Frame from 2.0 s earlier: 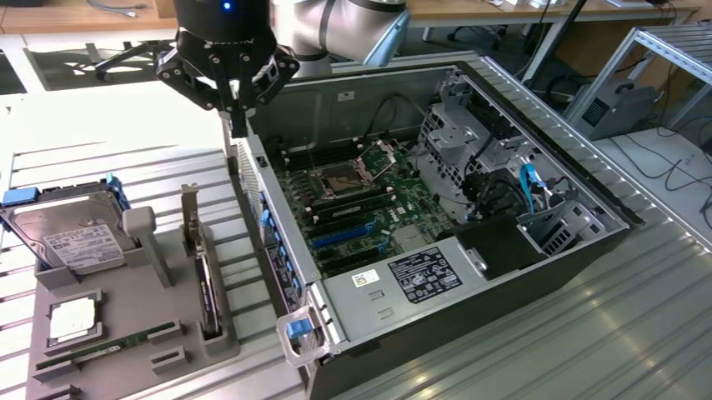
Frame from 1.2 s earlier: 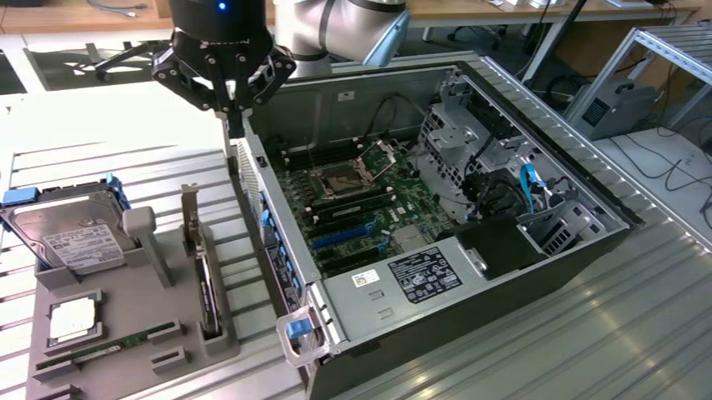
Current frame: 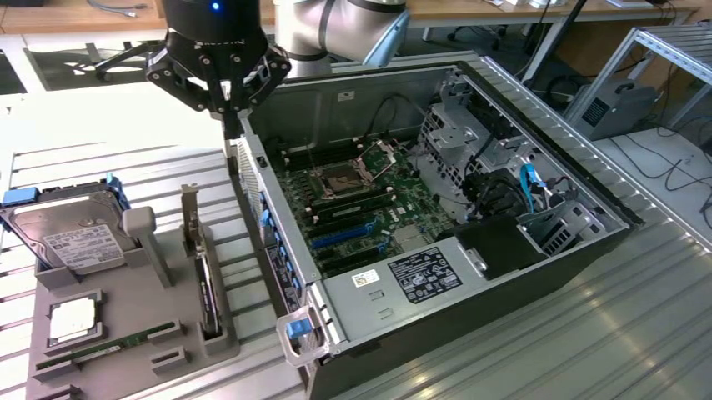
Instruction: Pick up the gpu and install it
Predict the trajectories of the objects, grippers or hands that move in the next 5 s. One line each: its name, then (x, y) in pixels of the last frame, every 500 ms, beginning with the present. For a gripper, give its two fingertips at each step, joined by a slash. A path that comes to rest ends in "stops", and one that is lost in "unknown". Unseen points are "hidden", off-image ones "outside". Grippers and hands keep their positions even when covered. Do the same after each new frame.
gripper: (233, 131)/(232, 132) (231, 132)/(231, 132) (229, 132)/(229, 132) (227, 132)/(227, 132) (226, 133)/(226, 133) (225, 133)/(224, 133) (224, 133)/(224, 133) (223, 133)/(223, 133) stops

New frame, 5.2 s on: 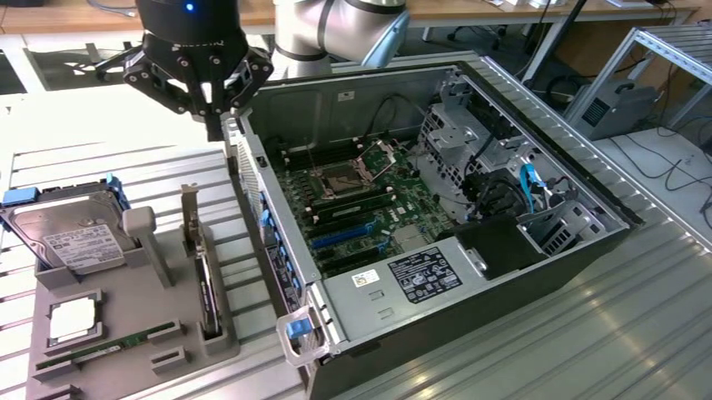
gripper: (216, 134)/(216, 134) (213, 135)/(213, 135) (210, 135)/(210, 135) (207, 136)/(206, 136) (204, 136)/(203, 136) (202, 137)/(201, 137) (198, 137)/(197, 137) stops

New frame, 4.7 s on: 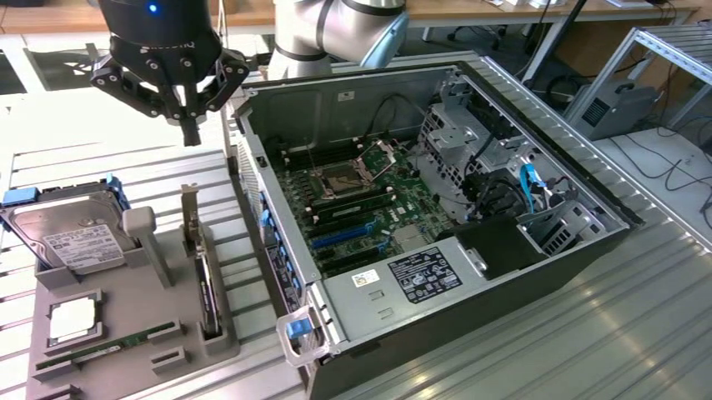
gripper: (194, 138)/(193, 138) (194, 139)/(194, 139) (195, 142)/(194, 142) (195, 143)/(195, 143) (197, 149)/(196, 149) (197, 150)/(197, 151) stops

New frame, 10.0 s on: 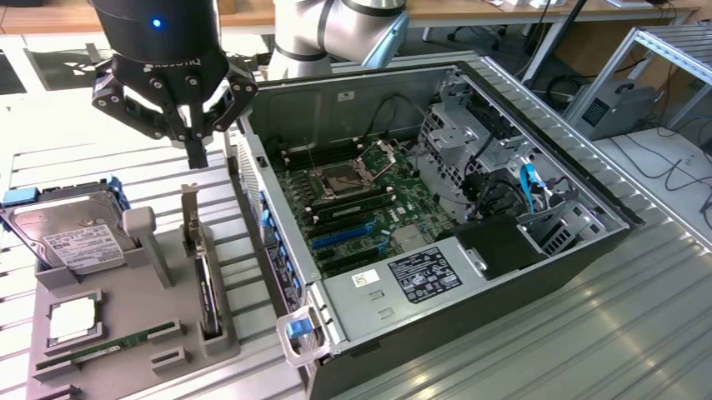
gripper: (200, 161)/(199, 161) (200, 161)/(200, 161) (200, 162)/(200, 162) (200, 162)/(200, 163) (201, 163)/(200, 163) (201, 164)/(200, 165) (202, 167)/(201, 167) (202, 169)/(202, 169) (201, 171)/(200, 171) (197, 173)/(197, 173) (194, 176)/(194, 176)

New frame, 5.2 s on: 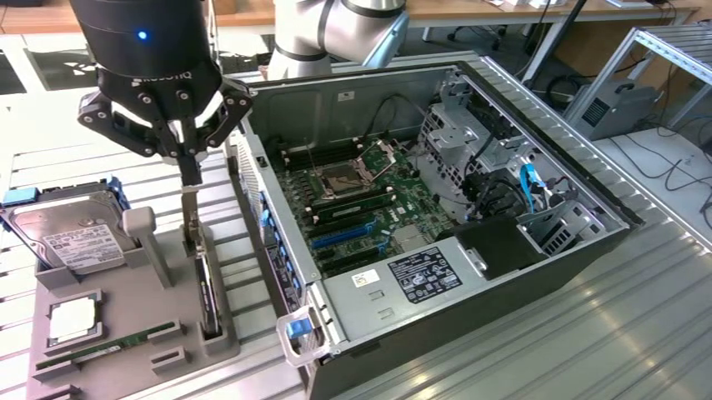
gripper: (194, 178)/(193, 178) (193, 183)/(192, 183) (192, 188)/(192, 188) (191, 192)/(190, 193) (188, 197)/(188, 197) (188, 198)/(187, 198) (188, 198)/(187, 198) (188, 198)/(187, 198) (198, 196)/(177, 200) (209, 193)/(165, 201) (208, 188)/(164, 196)

